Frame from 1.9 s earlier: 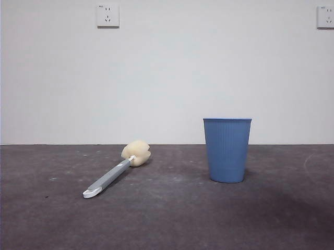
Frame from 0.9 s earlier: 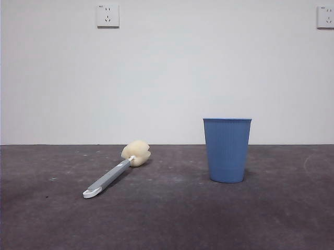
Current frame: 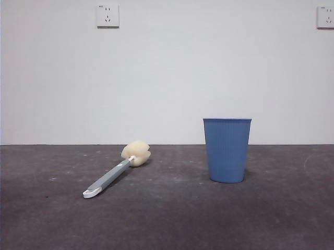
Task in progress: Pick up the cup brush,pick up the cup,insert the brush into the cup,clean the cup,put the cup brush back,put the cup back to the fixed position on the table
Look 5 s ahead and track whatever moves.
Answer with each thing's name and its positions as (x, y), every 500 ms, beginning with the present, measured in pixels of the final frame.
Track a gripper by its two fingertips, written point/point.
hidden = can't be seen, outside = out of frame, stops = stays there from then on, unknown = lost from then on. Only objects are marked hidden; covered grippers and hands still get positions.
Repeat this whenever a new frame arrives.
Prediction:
sponge cup brush with gray handle: (118, 168) (118, 168) (118, 168) (118, 168) (118, 168) (119, 169) (117, 142) (87, 47) (63, 18) (57, 24) (57, 24)
left gripper: outside outside outside outside (83, 174)/(131, 174) (90, 183)/(116, 185) (90, 154)/(103, 158) (52, 56)/(65, 58) (13, 30)/(25, 28) (3, 35)/(14, 33) (3, 36)/(14, 33)
right gripper: outside outside outside outside outside outside outside (265, 15)/(308, 63) (223, 123)/(279, 134) (201, 151)/(251, 156) (201, 151)/(247, 157)

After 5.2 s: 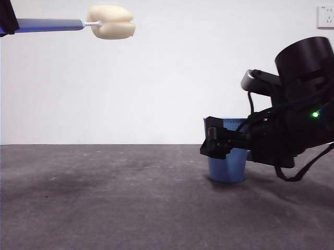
sponge cup brush with gray handle: (57, 24) (57, 25) (70, 44) (99, 112) (113, 118) (115, 133) (144, 145) (149, 145) (117, 140) (139, 134) (136, 140)
blue ribbed plastic cup: (227, 149) (227, 148) (246, 118) (289, 147) (275, 149) (269, 155) (239, 144) (244, 143) (261, 141) (248, 138) (248, 136)
left gripper: (3, 36)/(14, 33) (3, 36)/(13, 34) (1, 53)/(9, 53) (11, 113)/(9, 116) (20, 120)/(16, 123) (14, 133)/(10, 137) (76, 148)/(74, 154) (81, 147)/(79, 153) (28, 140)/(25, 145) (69, 136)/(66, 140) (66, 144)/(63, 149)
right gripper: (201, 152)/(245, 157) (203, 148)/(245, 153) (223, 132)/(265, 120) (284, 181)/(299, 163) (284, 191)/(292, 174) (281, 197)/(286, 180) (248, 188)/(256, 171) (252, 186)/(260, 169) (267, 181)/(275, 165) (255, 180)/(262, 164) (253, 177)/(263, 162)

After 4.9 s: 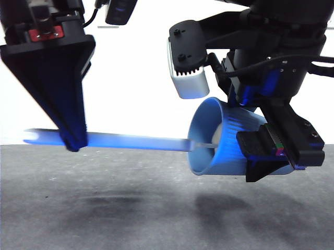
sponge cup brush with gray handle: (145, 143) (99, 131) (108, 125) (115, 153) (118, 170) stops
blue ribbed plastic cup: (240, 138) (276, 125) (268, 60) (268, 31) (262, 25) (243, 72) (231, 124) (228, 143) (227, 147) (227, 149) (228, 151)
left gripper: (77, 146)/(74, 151) (27, 136)/(24, 141) (71, 136)/(78, 140) (92, 168)/(104, 171) (94, 186)/(124, 182) (84, 118)/(125, 104) (54, 48)/(95, 23) (44, 32)/(84, 4) (37, 36)/(76, 9) (22, 45)/(61, 20) (8, 54)/(41, 32)
right gripper: (248, 181)/(256, 165) (271, 161)/(290, 148) (243, 79)/(290, 72) (235, 42)/(292, 39) (229, 30)/(287, 32) (215, 77)/(266, 80) (207, 128)/(251, 131) (205, 147)/(247, 149) (214, 144)/(259, 148) (234, 133)/(285, 142) (276, 109)/(315, 119)

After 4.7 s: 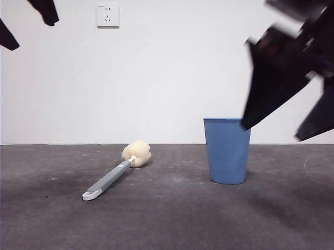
left gripper: (16, 49)/(53, 25) (1, 59)/(31, 38) (0, 60)/(29, 39) outside outside outside outside outside outside outside outside
right gripper: (244, 128)/(297, 139) (305, 92)/(332, 101) (309, 90)/(333, 99) (309, 90)/(333, 99) (309, 90)/(333, 99) (309, 90)/(333, 99) (309, 90)/(333, 99) (309, 90)/(333, 99) (308, 86)/(333, 95) (302, 63)/(333, 73) outside

